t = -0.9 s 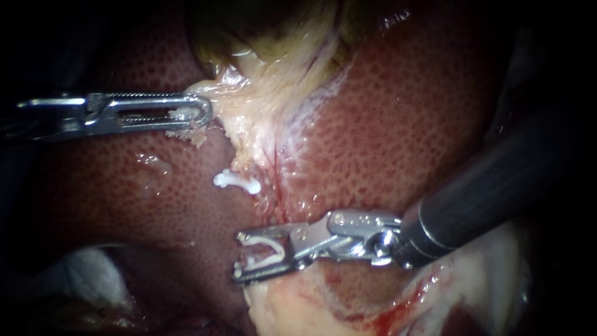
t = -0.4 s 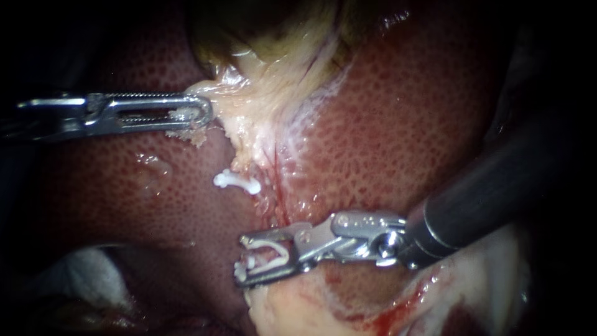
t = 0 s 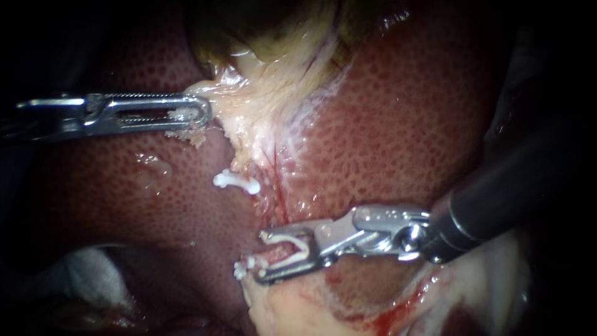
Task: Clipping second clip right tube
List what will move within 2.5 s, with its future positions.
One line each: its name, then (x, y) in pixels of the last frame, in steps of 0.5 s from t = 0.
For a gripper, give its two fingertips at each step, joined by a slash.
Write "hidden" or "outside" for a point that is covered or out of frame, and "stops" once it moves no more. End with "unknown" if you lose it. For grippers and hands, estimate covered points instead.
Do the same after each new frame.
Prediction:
white surgical clip: (288, 250) (309, 229) (309, 220) (284, 231) (274, 236) (272, 237)
right gripper: (262, 234)/(257, 279) (284, 212)/(278, 256) (285, 202)/(279, 245) (261, 216)/(255, 257) (250, 229)/(246, 253) (247, 235)/(245, 248)

